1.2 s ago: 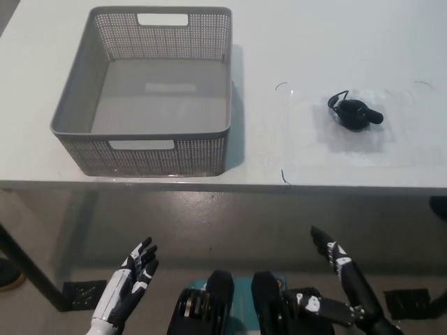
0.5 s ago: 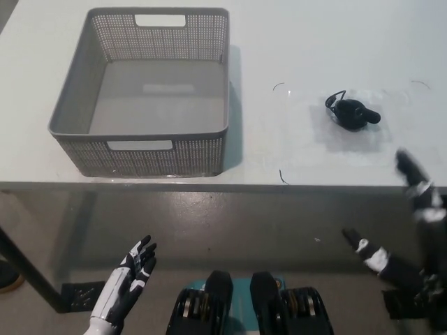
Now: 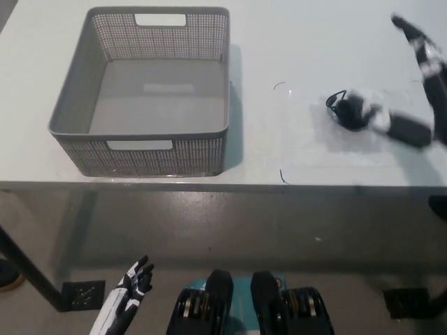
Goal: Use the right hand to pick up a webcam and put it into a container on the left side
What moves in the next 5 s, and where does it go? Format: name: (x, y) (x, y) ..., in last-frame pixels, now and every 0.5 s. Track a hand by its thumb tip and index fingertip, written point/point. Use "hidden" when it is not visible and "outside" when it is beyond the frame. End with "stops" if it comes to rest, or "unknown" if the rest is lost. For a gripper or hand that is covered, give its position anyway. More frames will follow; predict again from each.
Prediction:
black webcam: (355, 112) (355, 112) (355, 112) (355, 112) (355, 112) (364, 107) (372, 86) (375, 55) hidden hidden (117, 23)
left robot hand: (149, 274)/(147, 257) (150, 274)/(146, 256) (151, 272)/(146, 251) (151, 267)/(146, 244) (151, 259)/(146, 234) (150, 249)/(146, 224) (149, 243)/(146, 219) (149, 241)/(146, 216) (148, 241)/(146, 217) (149, 246)/(148, 223) (151, 247)/(148, 223)
right robot hand: (345, 98)/(393, 17) (333, 40)/(371, 0) (334, 60)/(362, 21) (332, 98)/(356, 54) (325, 122)/(347, 83) (340, 118)/(351, 91) (355, 92)/(359, 71) (359, 64)/(363, 40) outside outside (104, 38)/(97, 9)

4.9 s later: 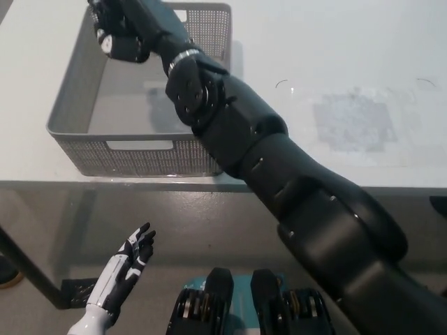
black webcam: (114, 17) (130, 47) (134, 127) (125, 128) stops
left robot hand: (150, 247)/(148, 224) (153, 245)/(150, 221) (159, 240)/(153, 214) (161, 241)/(156, 215) (163, 244)/(155, 218) (158, 245)/(153, 222) (154, 242)/(148, 220) (147, 231)/(143, 209) (141, 225)/(138, 204) (142, 219)/(138, 201) (140, 221)/(138, 201)
right robot hand: (100, 32)/(93, 3) (119, 61)/(115, 31) (119, 92)/(134, 35) (132, 76)/(149, 13) (162, 14)/(189, 0) (256, 86)/(295, 9) (330, 200)/(376, 138) (314, 249)/(349, 204) (315, 242)/(350, 198) (317, 246)/(351, 202) (311, 248)/(345, 203)

